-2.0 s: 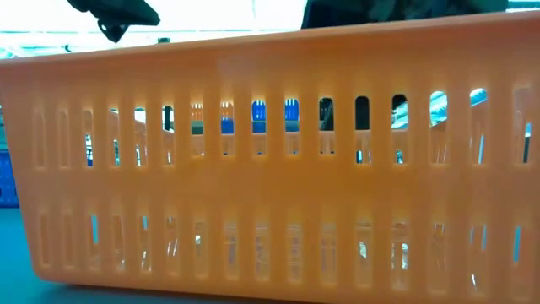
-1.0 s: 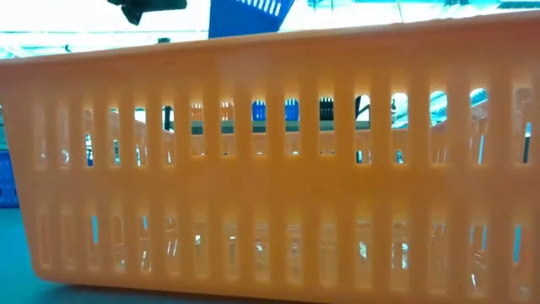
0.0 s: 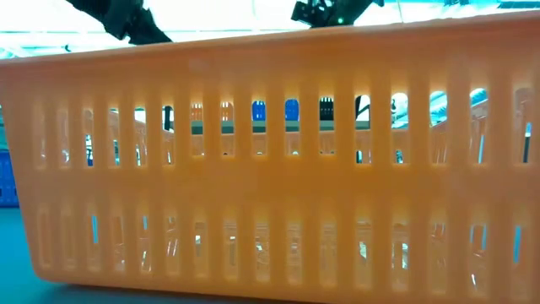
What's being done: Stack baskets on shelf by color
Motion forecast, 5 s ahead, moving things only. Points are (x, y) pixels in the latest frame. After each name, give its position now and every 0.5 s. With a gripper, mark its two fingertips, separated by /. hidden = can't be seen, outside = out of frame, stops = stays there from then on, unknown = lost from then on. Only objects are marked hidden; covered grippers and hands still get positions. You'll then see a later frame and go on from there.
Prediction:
orange slotted plastic basket: (300, 160) (300, 160) (300, 160) (300, 160) (300, 160) (300, 160) (266, 120) (213, 61) (186, 26) (196, 15) (218, 9)
blue slotted plastic basket: (281, 84) (281, 100) stops
robot's left gripper: (183, 53)/(183, 54) (181, 71)/(181, 72) (181, 73)/(182, 74) (182, 71)/(183, 72) (183, 70)/(184, 70) (202, 73)/(204, 72) (206, 87)/(207, 86) (183, 39)/(183, 38) (157, 34)/(157, 33) (156, 50)/(157, 50) (156, 48)/(158, 48)
robot's right gripper: (293, 73)/(293, 73) (292, 78)/(292, 78) (290, 75)/(290, 76) (292, 61)/(289, 60) (345, 34)/(325, 38) (459, 29)/(401, 30) (455, 138)/(404, 130) outside (215, 11)/(215, 11) (225, 10)/(225, 10) (236, 20)/(236, 20)

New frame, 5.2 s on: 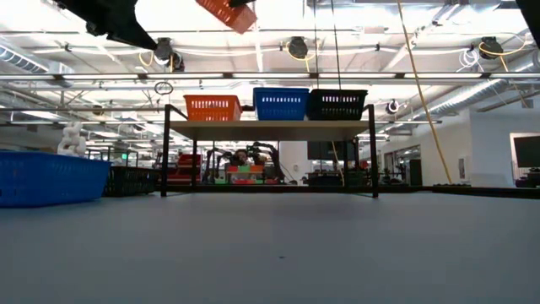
orange slotted plastic basket: (226, 7) (208, 71) (215, 91) (217, 84) (218, 86) (216, 100) stops
robot's left gripper: (157, 48)/(159, 48) (156, 53)/(157, 53) (156, 53)/(157, 54) (156, 53)/(157, 53) (156, 53)/(157, 53) (156, 53)/(157, 53) (147, 53)/(148, 53) (140, 64)/(141, 63) (150, 50)/(152, 50) (151, 51)/(153, 51) (155, 61)/(156, 60)
robot's right gripper: (235, 7)/(235, 7) (216, 64)/(216, 64) (225, 88)/(225, 88) (226, 78)/(226, 78) (227, 80)/(228, 80) (223, 77)/(227, 78) (181, 45)/(182, 51) (133, 62)/(132, 62) (46, 107)/(58, 104) outside/(24, 92) outside

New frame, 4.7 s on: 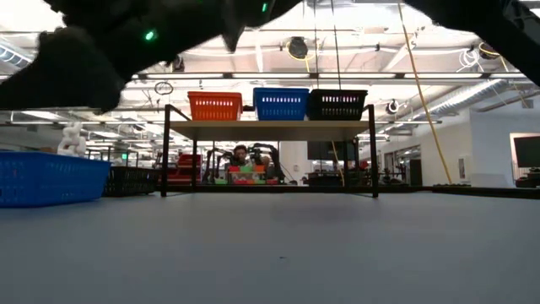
black slotted plastic basket: (125, 181) (125, 181) (125, 181) (125, 181) (125, 181) (126, 181) (131, 181) (134, 178) (137, 144) (160, 73) (181, 14)
robot's left gripper: (152, 52)/(154, 51) (152, 71)/(153, 70) (130, 134)/(132, 135) (122, 157)/(130, 159) (123, 170)/(126, 171) (129, 160)/(137, 160) (135, 168)/(141, 169) (133, 169)/(134, 169) (138, 143)/(138, 143) (139, 74)/(139, 74) outside
robot's right gripper: outside/(3, 69) (37, 72)/(54, 61) (186, 42)/(195, 43) (269, 11)/(276, 25) outside/(324, 18) outside/(325, 17) outside/(324, 9) outside/(324, 11) outside/(324, 10) outside/(324, 19) outside

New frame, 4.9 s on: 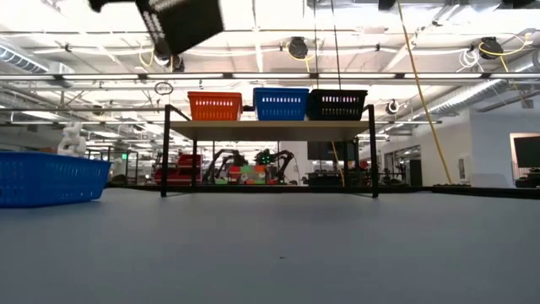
black slotted plastic basket: (179, 15) (192, 7) (209, 0) (241, 0) (274, 0) (304, 30) (333, 67) (334, 85) (335, 94) (336, 100) (337, 102)
robot's left gripper: (152, 1)/(152, 1) outside outside outside outside (163, 9)/outside (177, 49)/(175, 42) (158, 75)/(161, 71) (159, 73)/(163, 70) (143, 80)/(147, 75) (56, 136)/(41, 132)
robot's right gripper: outside outside outside outside outside (327, 8)/(327, 8) (343, 58)/(343, 58) (342, 72)/(342, 72) (341, 84)/(340, 83) (340, 49)/(341, 50) (306, 18)/(303, 27)

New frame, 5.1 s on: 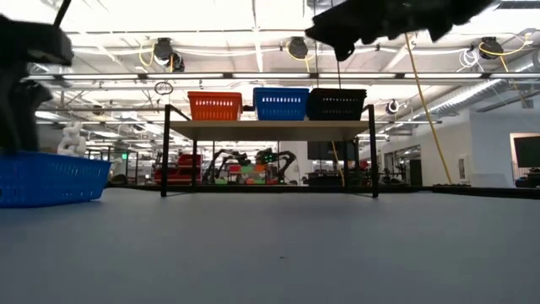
blue slotted plastic basket: (40, 179) (28, 178) (44, 117) (67, 41) (76, 25) (81, 25) (95, 28) (124, 32) (158, 37) (181, 47) (207, 57)
robot's left gripper: (35, 152)/(14, 149) outside outside outside outside outside outside outside (86, 55)/(36, 19) (129, 19)/outside (128, 135)/(117, 132)
robot's right gripper: (311, 11)/(305, 22) outside outside outside outside outside outside outside outside outside (256, 22)/(256, 22)

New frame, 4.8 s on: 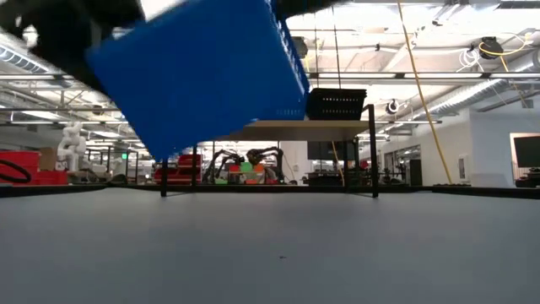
blue slotted plastic basket: (201, 74) (216, 32) (273, 10) (277, 39) (282, 61) (288, 74) (287, 84) (284, 96) stops
robot's left gripper: (146, 112)/(123, 100) (119, 138)/(122, 141) (130, 134)/(134, 133) (130, 135)/(135, 133) (132, 133)/(138, 132) (134, 132)/(142, 132) (135, 132)/(142, 132) (125, 114)/(130, 110) (62, 112)/(32, 76) outside outside
robot's right gripper: outside (252, 5)/(252, 5) outside (289, 22)/(289, 22) (295, 40)/(295, 40) (294, 59)/(294, 59) (289, 60)/(291, 55) (255, 3)/(257, 10) outside/(222, 7) (249, 28)/(250, 41) (251, 41)/(255, 52)

